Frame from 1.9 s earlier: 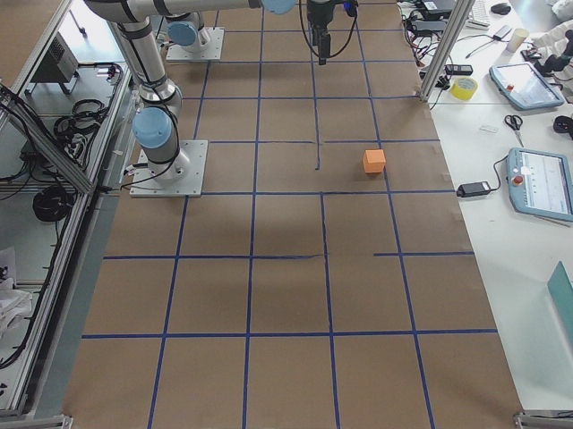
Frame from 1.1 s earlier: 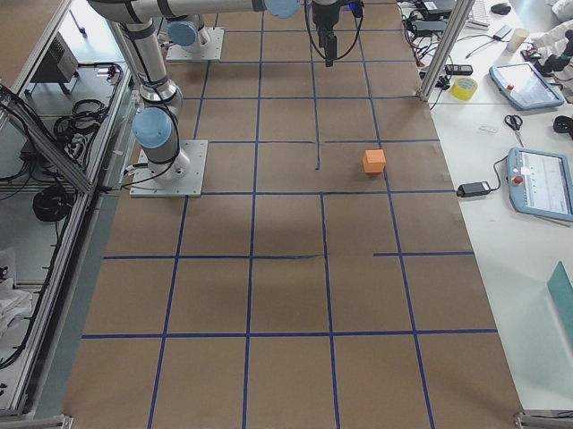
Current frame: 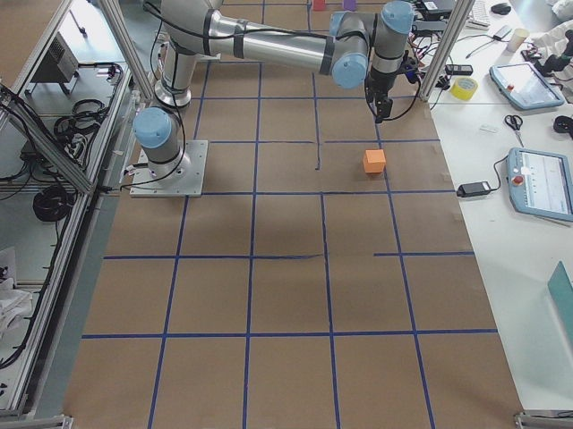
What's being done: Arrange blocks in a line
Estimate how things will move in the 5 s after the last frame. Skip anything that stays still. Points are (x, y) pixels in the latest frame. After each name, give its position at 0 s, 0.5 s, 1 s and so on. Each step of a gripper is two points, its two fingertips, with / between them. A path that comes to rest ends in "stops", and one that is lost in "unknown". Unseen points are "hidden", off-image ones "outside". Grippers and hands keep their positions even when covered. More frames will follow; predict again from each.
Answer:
orange cube: (374, 161) (374, 161) (374, 161) (374, 161) (374, 161) (374, 161) (374, 160) (374, 159) (366, 138) (356, 113) (345, 88)
robot's right gripper: (370, 103)/(377, 122) (378, 121)/(389, 139) (378, 131)/(390, 148) (377, 136)/(388, 153) (374, 138)/(385, 156) (373, 146)/(382, 164) (372, 151)/(378, 169) (372, 156)/(374, 168) (375, 128)/(377, 138) (362, 90)/(364, 99) (345, 78)/(347, 87)

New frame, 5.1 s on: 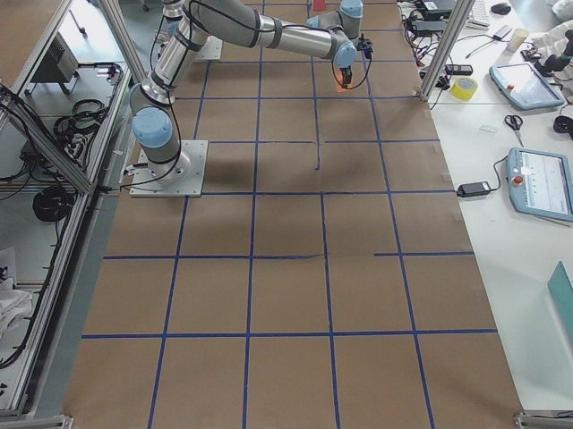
robot's left gripper: outside outside outside outside outside outside/(331, 10) (338, 38)/(341, 50) (333, 67)/(335, 79) (332, 77)/(334, 89) (334, 82)/(336, 94) (338, 85)/(340, 97)
robot's right gripper: (343, 79)/(345, 88) (338, 84)/(339, 92) (336, 85)/(338, 93) (335, 82)/(337, 94) (338, 73)/(341, 88) (340, 72)/(343, 88) (321, 60)/(326, 77) (304, 53)/(309, 71) (305, 56)/(310, 74) (309, 56)/(315, 74) (310, 56)/(315, 74)

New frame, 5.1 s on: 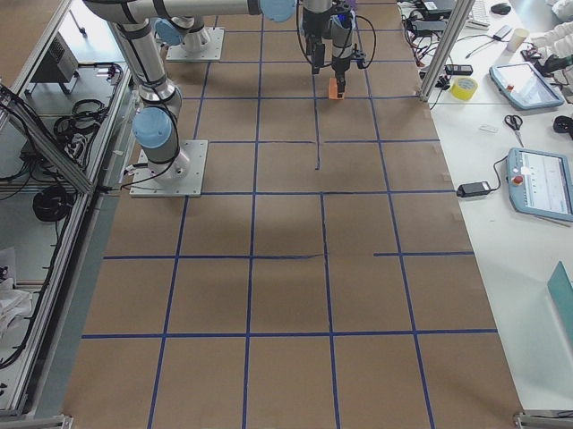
orange cube: (337, 88) (340, 69) (342, 56) hidden hidden hidden hidden hidden hidden hidden hidden
robot's left gripper: (338, 86)/(340, 96) (340, 76)/(341, 84) (344, 47)/(345, 53) (344, 16)/(346, 22) outside/(338, 5) outside outside outside/(333, 2) outside/(334, 4) (334, 2)/(335, 7) (335, 4)/(336, 8)

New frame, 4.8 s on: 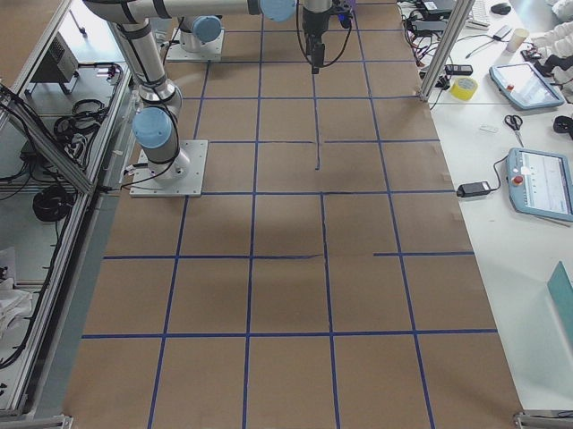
robot's left gripper: (335, 3)/(335, 8) (335, 5)/(335, 10) (335, 5)/(336, 9) (335, 5)/(336, 10) (336, 5)/(336, 10) (335, 4)/(336, 10) (335, 5)/(335, 10) outside/(336, 7) outside outside outside

